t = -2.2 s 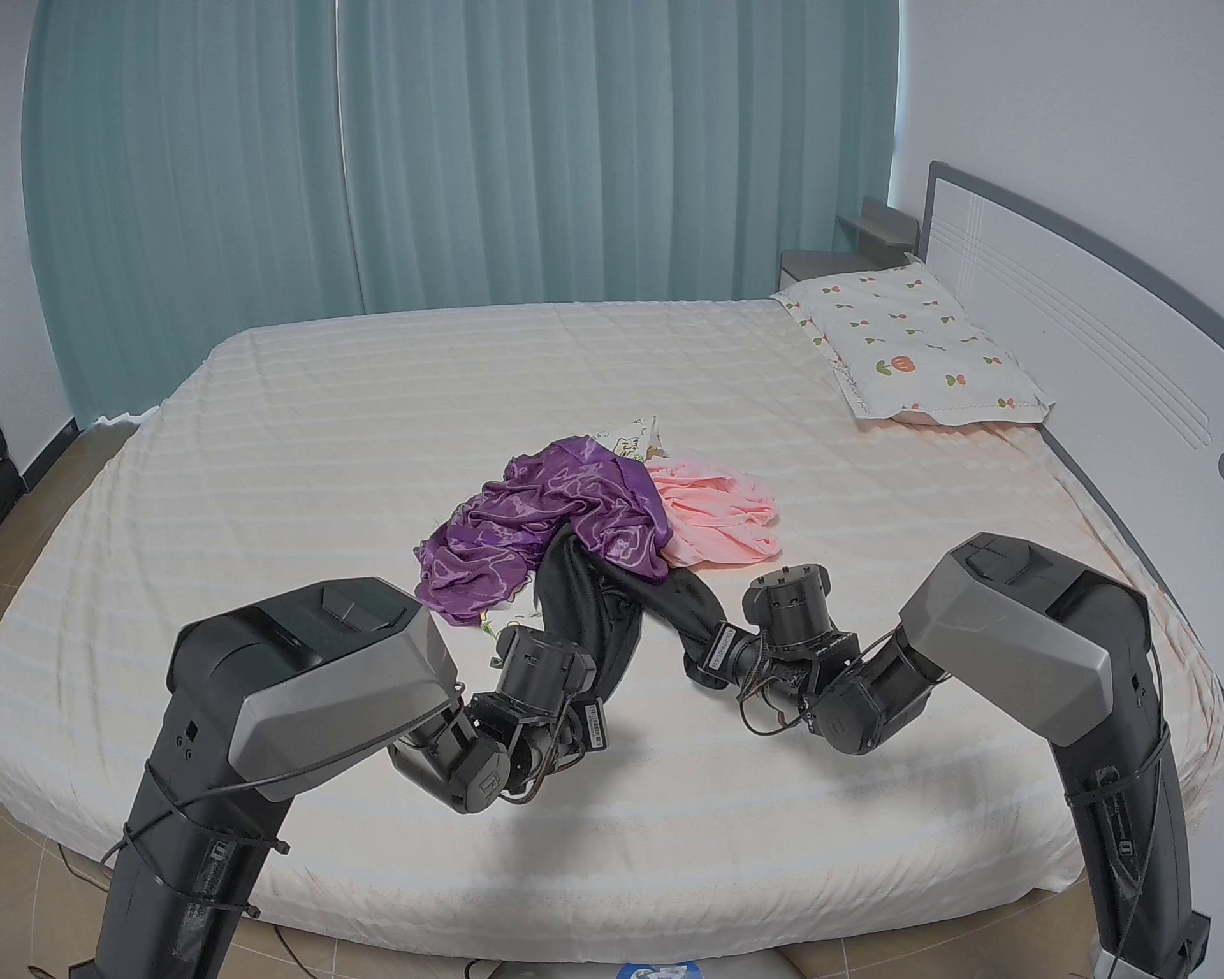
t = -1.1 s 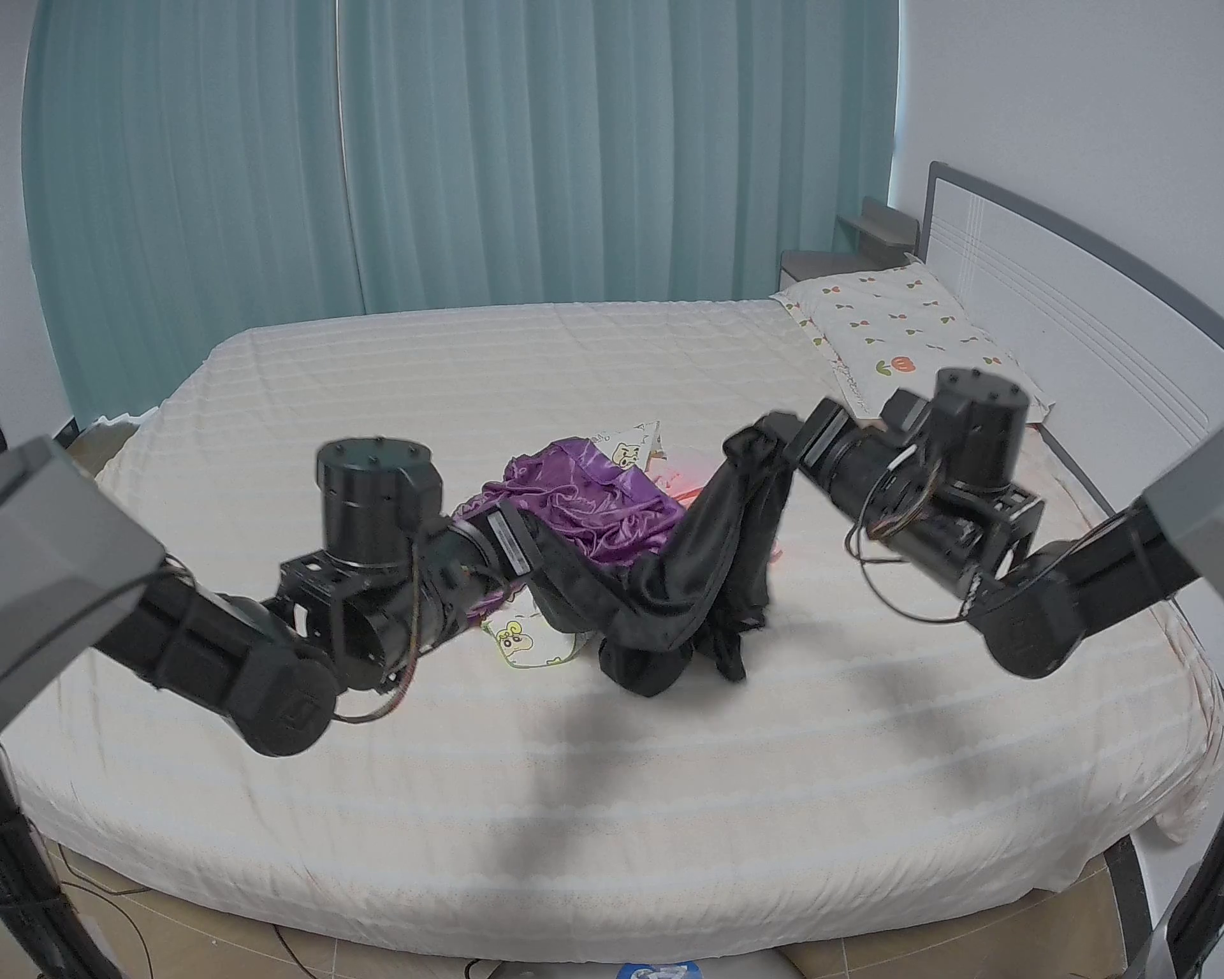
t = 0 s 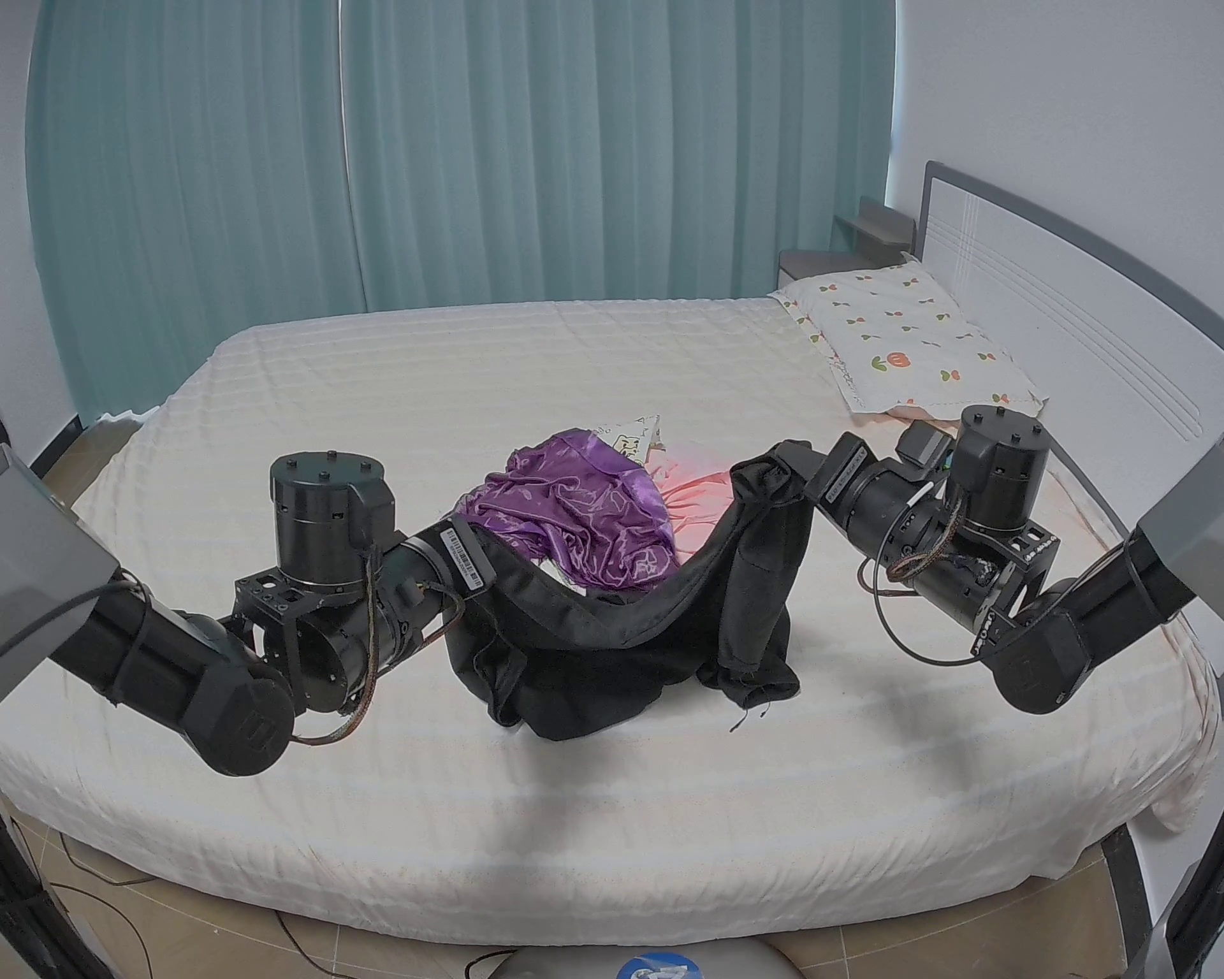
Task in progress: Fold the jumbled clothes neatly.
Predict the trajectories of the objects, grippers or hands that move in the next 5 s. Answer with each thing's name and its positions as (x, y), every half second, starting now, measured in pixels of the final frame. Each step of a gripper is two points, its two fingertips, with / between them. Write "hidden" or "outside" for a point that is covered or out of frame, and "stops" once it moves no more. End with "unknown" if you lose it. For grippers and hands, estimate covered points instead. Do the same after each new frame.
black t-shirt: (641, 621) (643, 619) (655, 615) (674, 607) (677, 600) (681, 607) (684, 622) (685, 635) (679, 624) (669, 600) (700, 493)
robot's left gripper: (460, 541)/(466, 538) (454, 550)/(460, 547) (445, 531)/(451, 528) (431, 518)/(437, 515) (404, 508)/(410, 505) (391, 507)/(396, 503) (377, 515)/(382, 511) (377, 525)/(383, 521) (380, 552)/(385, 548) (349, 504)/(354, 499) (289, 368)/(293, 362)
robot's right gripper: (784, 447)/(787, 450) (775, 454)/(779, 458) (773, 439)/(776, 443) (769, 423)/(772, 426) (767, 411)/(770, 415) (768, 410)/(772, 414) (787, 433)/(790, 437) (798, 459)/(801, 462) (826, 489)/(830, 492) (928, 430)/(929, 435) (1055, 102)/(1056, 110)

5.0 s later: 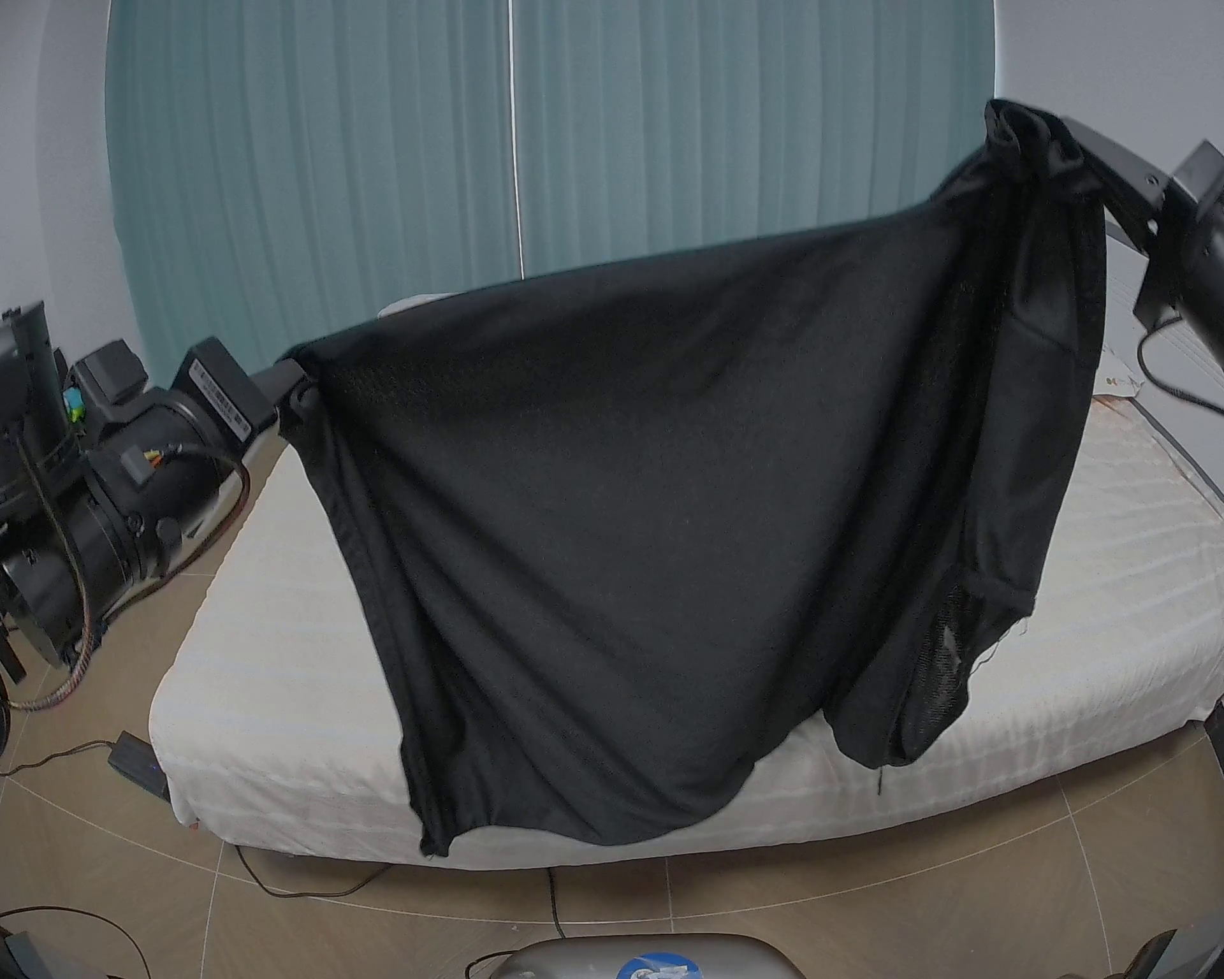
black t-shirt: (700, 493) (686, 548) (671, 603) (667, 659) (671, 710) (673, 734) stops
robot's left gripper: (289, 368)/(293, 362) (350, 389)/(354, 384) (398, 442)/(402, 438) (418, 493)/(423, 490) (425, 556)/(480, 513) (420, 608)/(485, 563) (394, 684)/(463, 640) (351, 740)/(417, 698) (388, 788)/(459, 751) (393, 797)/(465, 764) (415, 796)/(419, 794)
robot's right gripper: (1055, 102)/(1056, 110) (898, 201)/(901, 206) (837, 263)/(840, 267) (810, 365)/(813, 368) (769, 436)/(823, 474) (807, 522)/(864, 559) (846, 599)/(901, 637) (855, 640)/(906, 681) (867, 650)/(919, 689) (867, 649)/(917, 686) (829, 682)/(883, 712)

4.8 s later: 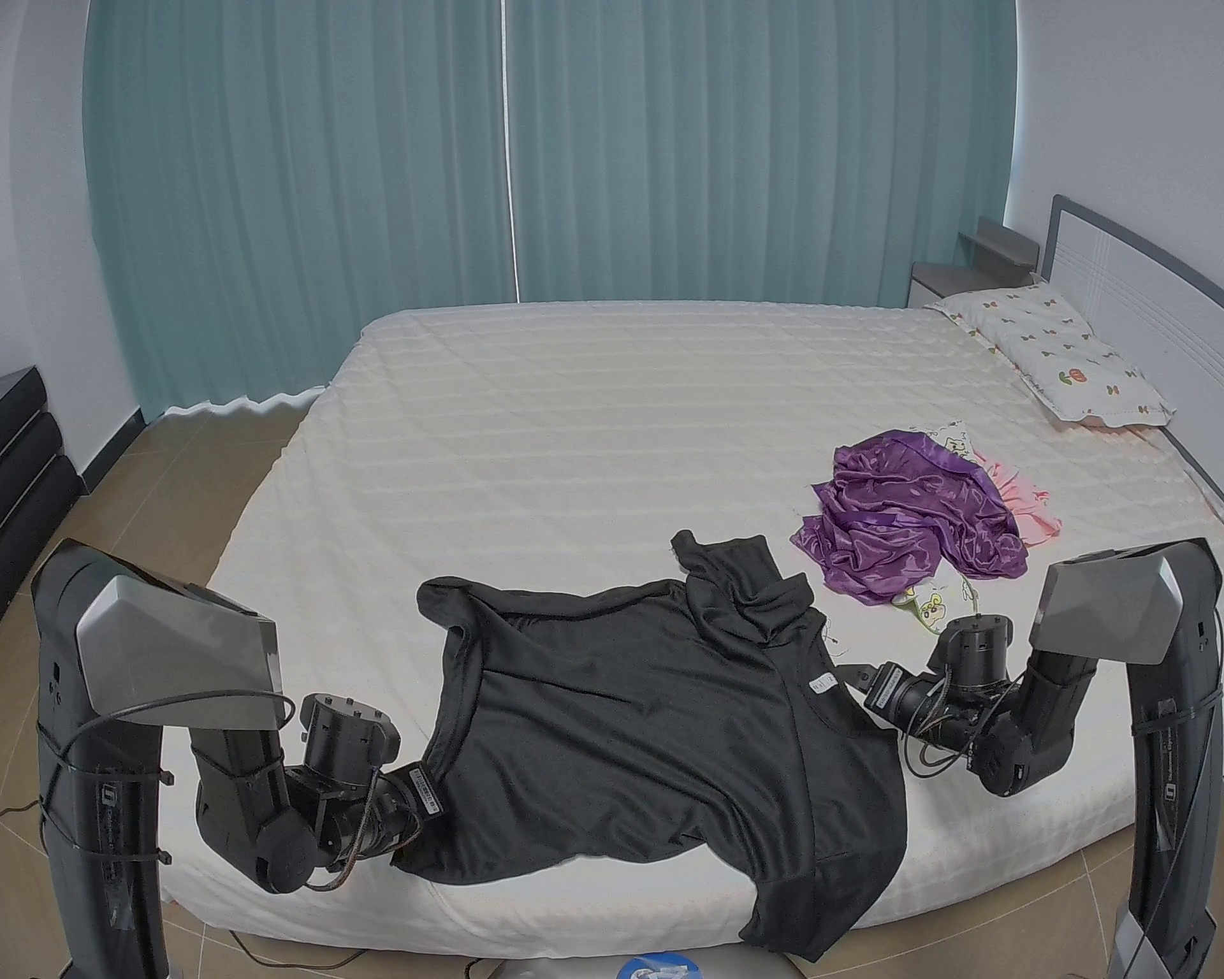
black t-shirt: (671, 734) (664, 734) (658, 735) (653, 736) (651, 736) (646, 738) (646, 738) (646, 738) (645, 761) stops
robot's left gripper: (418, 792)/(431, 787) (379, 800)/(383, 798) (358, 788)/(362, 786) (349, 781)/(352, 779) (341, 810)/(345, 808) (330, 822)/(344, 819) (290, 782)/(360, 754) (290, 734)/(359, 704) (323, 695)/(391, 664) (355, 629)/(420, 595) (383, 637)/(445, 605)
robot's right gripper: (837, 668)/(888, 701) (835, 689)/(891, 713) (860, 694)/(915, 718) (863, 713)/(868, 715) (894, 655)/(898, 657) (878, 674)/(884, 676) (869, 661)/(923, 687) (892, 650)/(943, 681) (886, 652)/(939, 683) (880, 656)/(933, 686) (877, 656)/(931, 685)

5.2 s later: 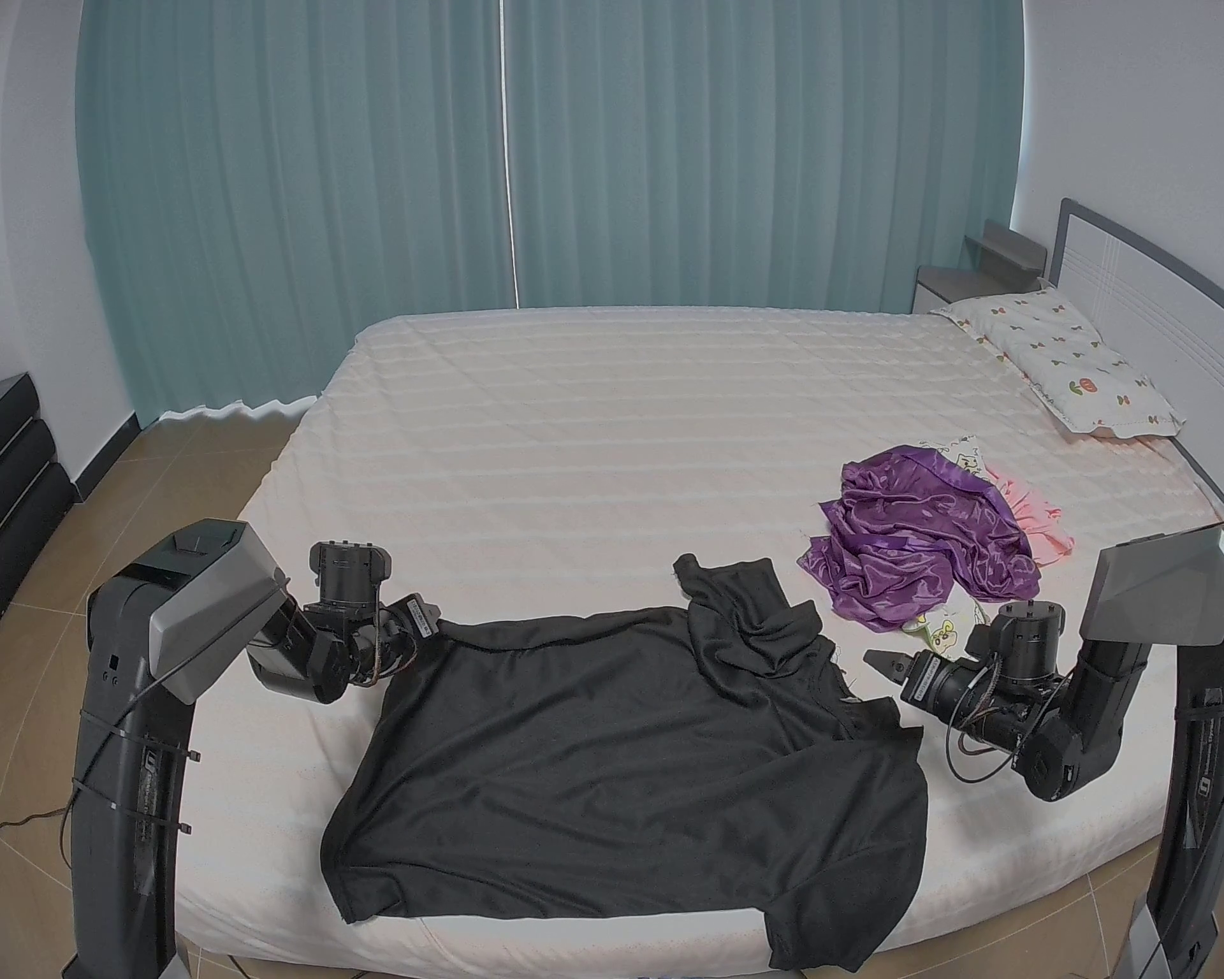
black t-shirt: (645, 771) (638, 766) (629, 762) (629, 763) (629, 765) (628, 752) (628, 721) (629, 708) (629, 720) (629, 732) (628, 731)
robot's left gripper: (398, 631)/(432, 614) (387, 586)/(391, 584) (341, 567)/(344, 564) (337, 596)/(341, 594) (338, 607)/(342, 605) (338, 596)/(341, 593) (342, 523)/(346, 520) (356, 543)/(360, 541) (364, 541)/(370, 538) (346, 571)/(406, 541) (324, 606)/(385, 573)
robot's right gripper: (868, 649)/(923, 678) (825, 603)/(881, 636) (784, 579)/(840, 615) (758, 564)/(814, 596) (753, 576)/(808, 603) (790, 548)/(794, 550) (828, 474)/(832, 477) (840, 463)/(844, 466) (833, 500)/(837, 502) (807, 497)/(862, 526) (817, 521)/(874, 551)

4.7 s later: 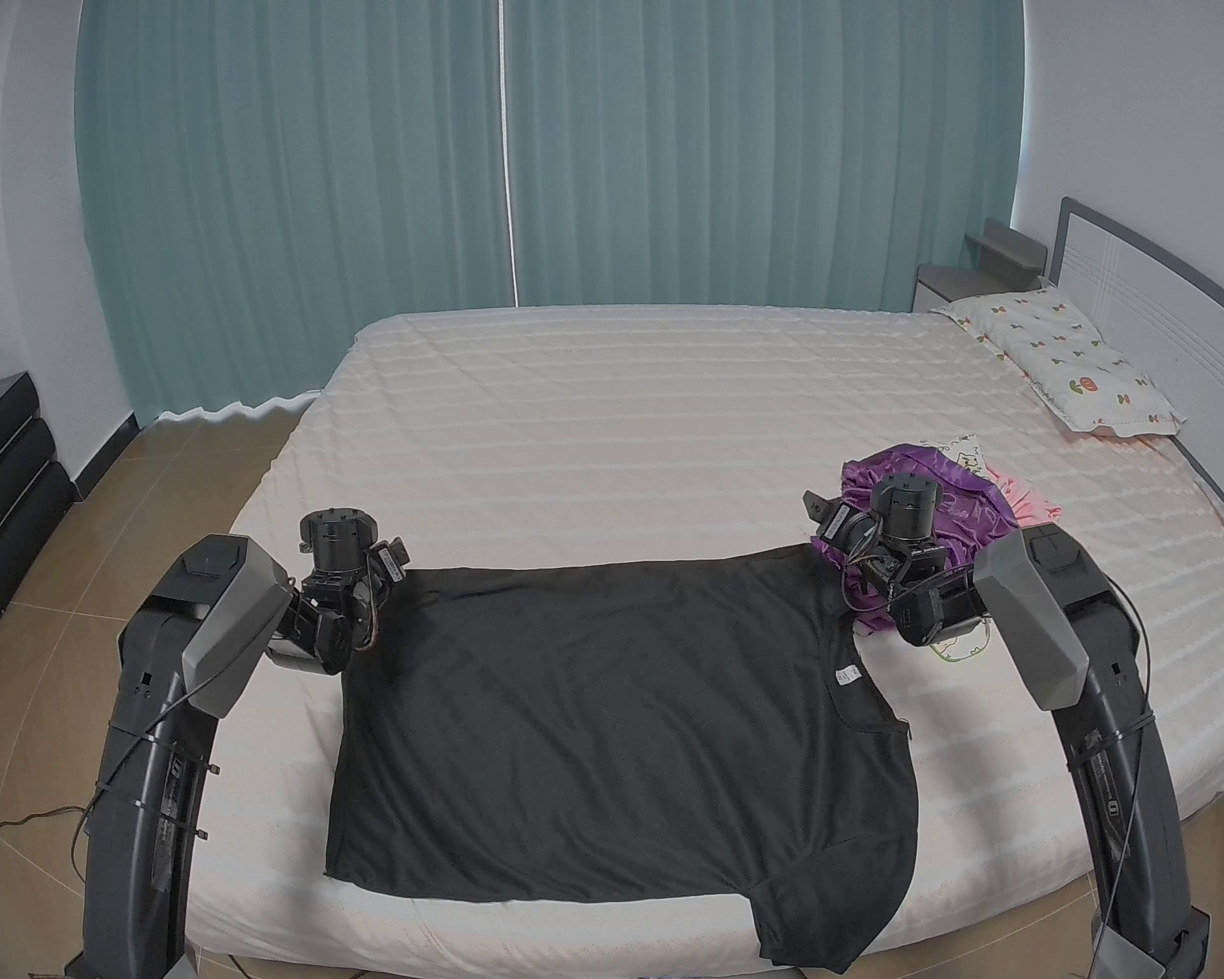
black t-shirt: (629, 736) (628, 728) (628, 703) (629, 685) stops
robot's left gripper: (338, 576)/(398, 545) (315, 636)/(377, 599) (311, 749)/(367, 703) (326, 791)/(386, 750) (346, 803)/(395, 775) (347, 793)/(351, 790) stops
robot's right gripper: (812, 492)/(867, 523) (826, 554)/(884, 583) (861, 635)/(918, 662) (868, 646)/(924, 678) (873, 662)/(928, 694) (867, 709)/(923, 737) (865, 748)/(924, 773) (862, 765)/(923, 785) (855, 765)/(916, 783) (865, 765)/(925, 782) (887, 733)/(937, 755)

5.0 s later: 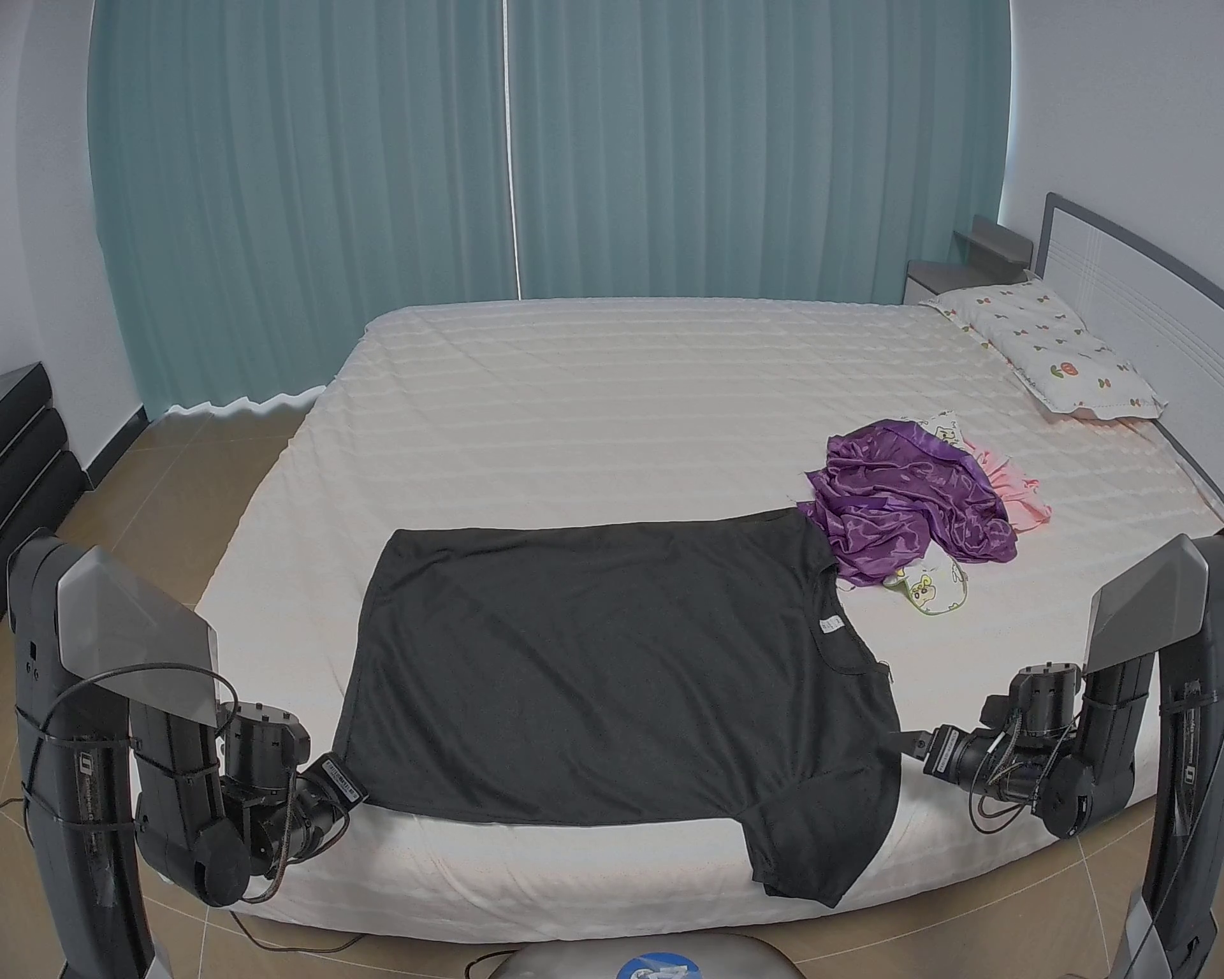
robot's left gripper: (347, 785)/(350, 782) (348, 785)/(351, 782) (344, 781)/(348, 778) (336, 773)/(339, 770) (337, 776)/(341, 772) (337, 775)/(341, 772) (338, 776)/(341, 773) (337, 774)/(340, 771) (314, 776)/(318, 774) (306, 800)/(311, 798) (310, 814)/(314, 812)
robot's right gripper: (887, 733)/(937, 755) (860, 738)/(901, 752) (897, 709)/(900, 710) (878, 677)/(891, 683) (874, 707)/(922, 730) (849, 760)/(899, 773) (823, 753)/(873, 765) (875, 759)/(878, 760) (907, 780)/(910, 781) (923, 794)/(926, 795) (931, 796)/(934, 796)

